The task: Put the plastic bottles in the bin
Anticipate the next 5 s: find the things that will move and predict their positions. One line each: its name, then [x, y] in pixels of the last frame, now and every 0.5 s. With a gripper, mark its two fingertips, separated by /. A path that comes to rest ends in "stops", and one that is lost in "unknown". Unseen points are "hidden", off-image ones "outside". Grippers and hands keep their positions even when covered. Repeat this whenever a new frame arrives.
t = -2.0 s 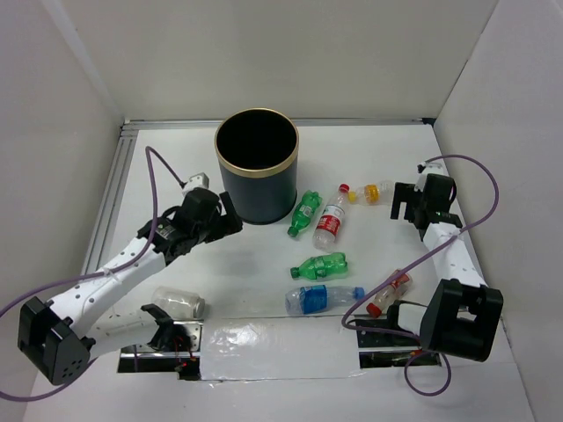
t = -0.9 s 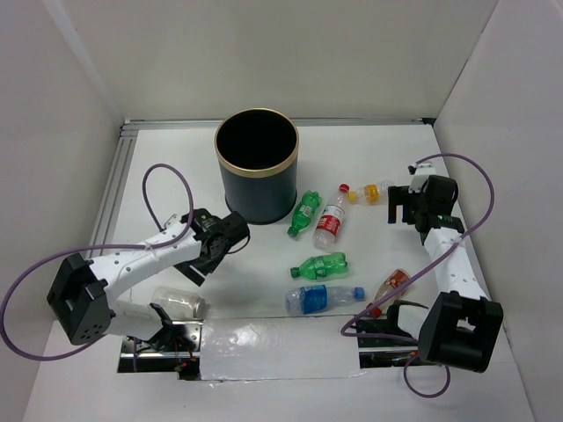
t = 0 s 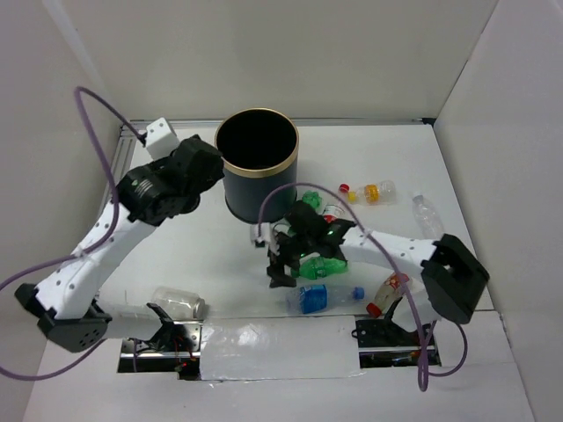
clear wide plastic jar: [179, 303] [179, 303] [178, 303] [174, 296] [179, 262] [209, 150] [259, 106] [261, 130] [247, 166] hidden hidden
blue-label water bottle: [323, 299] [323, 299] [323, 299] [323, 299] [323, 299] [323, 299] [323, 299] [323, 299] [323, 299] [327, 294] [338, 264]
robot's left gripper: [179, 185]/[210, 167] [157, 169]/[189, 154] [157, 172]/[189, 158] [155, 182]/[187, 170] [162, 175]/[190, 169] [179, 151]/[201, 162] [252, 187]/[269, 201] [299, 241]/[313, 267] [305, 263]/[315, 291] [306, 288]/[311, 305] [311, 275]/[313, 280]
robot's right gripper: [269, 285]/[268, 256] [200, 295]/[201, 268] [180, 312]/[187, 284] [182, 318]/[188, 294] [190, 279]/[195, 253] [214, 178]/[227, 152] [264, 125]/[283, 106] [265, 140]/[283, 118] [272, 141]/[291, 120] [345, 154]/[368, 141] [385, 197]/[413, 190]

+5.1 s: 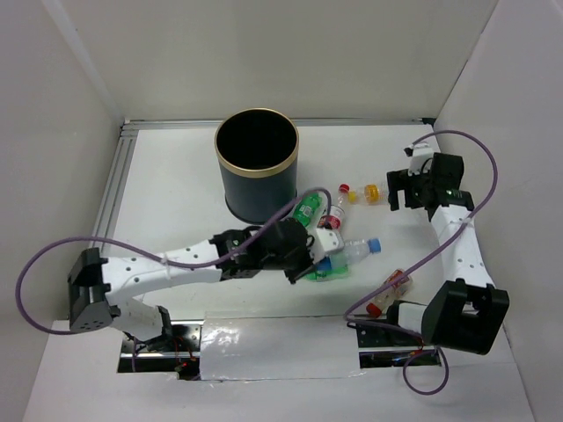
blue-label water bottle: [340, 258] [262, 117] [259, 130] hidden [250, 164] [250, 164] [251, 165] [253, 166] hidden hidden [255, 166]
clear unlabelled bottle: hidden hidden hidden [420, 208] [383, 131] [278, 126] hidden hidden hidden hidden hidden
green plastic bottle: [320, 266] [320, 266] [320, 266] [320, 266] [320, 266] [320, 266] [322, 262] [319, 239] [271, 136] hidden [276, 161]
small bottle with yellow cap: [372, 193] [372, 193] [372, 193] [372, 193] [372, 193] [372, 193] [372, 193] [372, 193] [372, 193] [372, 193] [362, 186]
robot's left gripper: [313, 263]/[315, 267] [253, 141]/[258, 142] [219, 139]/[251, 139] [280, 201]/[302, 221] [299, 248]/[315, 272] [302, 251]/[319, 276] [315, 262]/[322, 275] [313, 235]/[325, 251] [250, 134]/[270, 137] [245, 127]/[279, 134] [277, 232]/[301, 254]
robot's right gripper: [390, 199]/[419, 193] [410, 210]/[440, 208] [409, 225]/[438, 222] [419, 230]/[440, 228] [388, 156]/[397, 148] [254, 123]/[259, 110] [291, 122]/[307, 104] [370, 166]/[392, 158] [381, 177]/[399, 166] [378, 194]/[380, 170] [368, 198]/[366, 188]

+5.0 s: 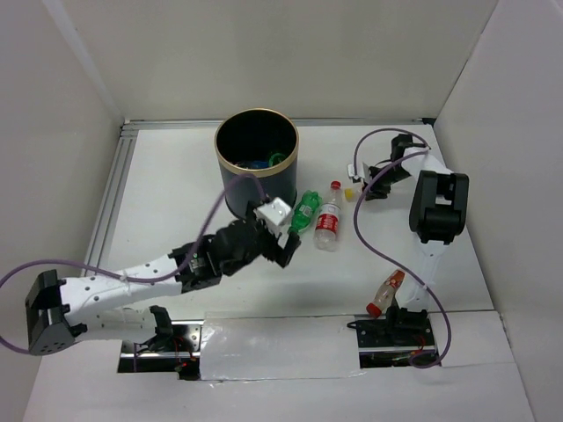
small bottle with yellow cap: [368, 191] [312, 138] [264, 142] [251, 150] [251, 150] [251, 150] [251, 150] [251, 150] hidden [250, 150] [250, 150]
small bottle with red cap and orange-red label: [389, 293] [389, 293] [389, 293] [389, 293] [389, 293] [389, 283] [344, 196] [245, 113] hidden hidden hidden
tall clear bottle with red label: [329, 217] [329, 217] [329, 217] [329, 217] [329, 217] [329, 217] [329, 217] [329, 217] [330, 217] [341, 204] [311, 78]
robot's left gripper: [275, 218]/[300, 240] [287, 267]/[307, 288] [296, 272]/[316, 293] [347, 268]/[365, 289] [376, 284]/[392, 305] [373, 293]/[382, 302] [336, 206]/[348, 213] [231, 135]/[250, 134] [249, 147]/[282, 158] [283, 213]/[308, 231] [287, 216]/[311, 232]
robot's right gripper: [366, 199]/[364, 188] [349, 142]/[351, 124] [251, 152]/[250, 122] [352, 113]/[355, 111] [396, 174]/[411, 169] [401, 180]/[408, 177] [402, 181]/[409, 175] [345, 196]/[360, 183] [325, 206]/[344, 208] [340, 200]/[347, 201] [309, 75]/[315, 69]

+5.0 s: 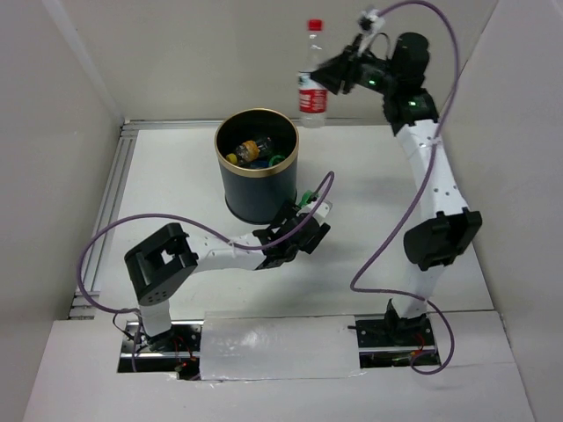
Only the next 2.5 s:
tall clear bottle with red label: [313, 76] [248, 134] [262, 135] stops
green plastic bottle: [304, 212] hidden hidden [263, 121] [264, 145] [267, 162]
robot's left gripper: [287, 216]/[311, 232] [282, 215]/[302, 226] [301, 221]/[311, 228] [269, 136]/[283, 139] [234, 140]/[266, 146] [241, 155]/[272, 173]
robot's right gripper: [308, 75]/[315, 68] [259, 114]/[274, 100] [361, 143]/[363, 142] [366, 199]/[386, 189] [367, 200]/[387, 188] [382, 197]/[409, 192]

